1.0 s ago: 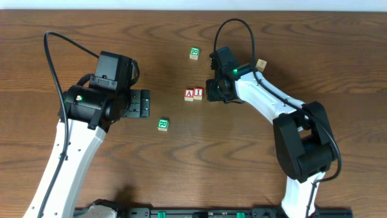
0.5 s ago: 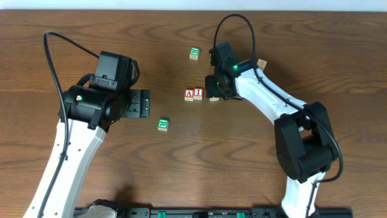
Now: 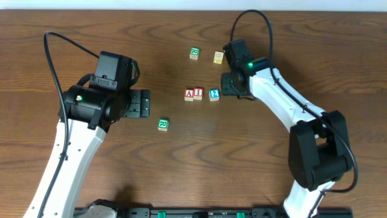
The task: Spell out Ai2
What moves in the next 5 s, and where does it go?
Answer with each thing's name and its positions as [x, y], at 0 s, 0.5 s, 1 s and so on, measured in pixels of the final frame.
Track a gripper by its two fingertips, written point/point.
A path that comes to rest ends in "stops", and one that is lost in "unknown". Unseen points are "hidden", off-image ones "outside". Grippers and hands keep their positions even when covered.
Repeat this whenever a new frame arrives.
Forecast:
robot's right gripper: [227, 88]/[239, 88] [230, 94]/[241, 94] [222, 94]/[233, 94] [221, 94]/[232, 94] [217, 94]/[228, 94] [216, 96]/[227, 96] [215, 93]/[226, 94] [213, 93]/[226, 93] [221, 92]/[239, 93] [236, 90]/[265, 76] [263, 107]/[299, 94]

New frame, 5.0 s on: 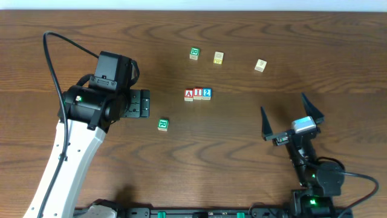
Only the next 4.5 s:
robot's left gripper: [110, 99]/[143, 102] [110, 99]/[143, 102] [110, 99]/[143, 102] [110, 99]/[143, 102] [110, 99]/[143, 102] [89, 84]/[128, 88] [95, 115]/[129, 116] [95, 122]/[128, 122] [89, 123]/[122, 123] [90, 123]/[122, 123]
robot's right gripper: [263, 107]/[299, 94] [279, 108]/[314, 106] [275, 124]/[308, 123] [281, 122]/[315, 123] stops

